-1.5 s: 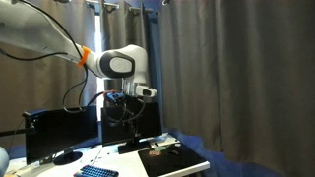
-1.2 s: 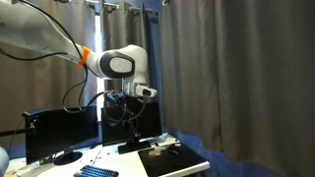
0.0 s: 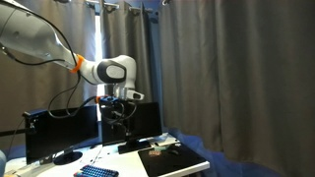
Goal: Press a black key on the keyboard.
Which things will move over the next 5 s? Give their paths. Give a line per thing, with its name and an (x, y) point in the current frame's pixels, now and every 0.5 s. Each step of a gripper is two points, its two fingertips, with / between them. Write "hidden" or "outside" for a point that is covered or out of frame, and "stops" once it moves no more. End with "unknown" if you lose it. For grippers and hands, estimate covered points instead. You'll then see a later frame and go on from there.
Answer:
gripper: (127, 140)/(116, 135) (109, 143)/(95, 141) (109, 143)/(94, 142) (105, 148)/(92, 146) (104, 160)/(95, 157) (104, 163)/(101, 162) (107, 164)/(107, 164) (108, 166)/(107, 166) stops

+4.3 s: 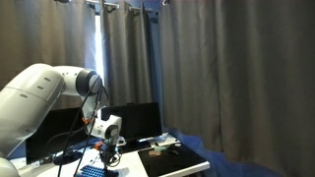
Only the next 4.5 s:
gripper: (106, 169)/(106, 169) (106, 169)/(106, 169) (108, 168)/(108, 168) (109, 168)/(108, 168) (108, 169)/(108, 169) (108, 169)/(108, 169) (110, 165)/(109, 165) (111, 160)/(104, 158) (115, 151)/(104, 148) (114, 144)/(102, 142)

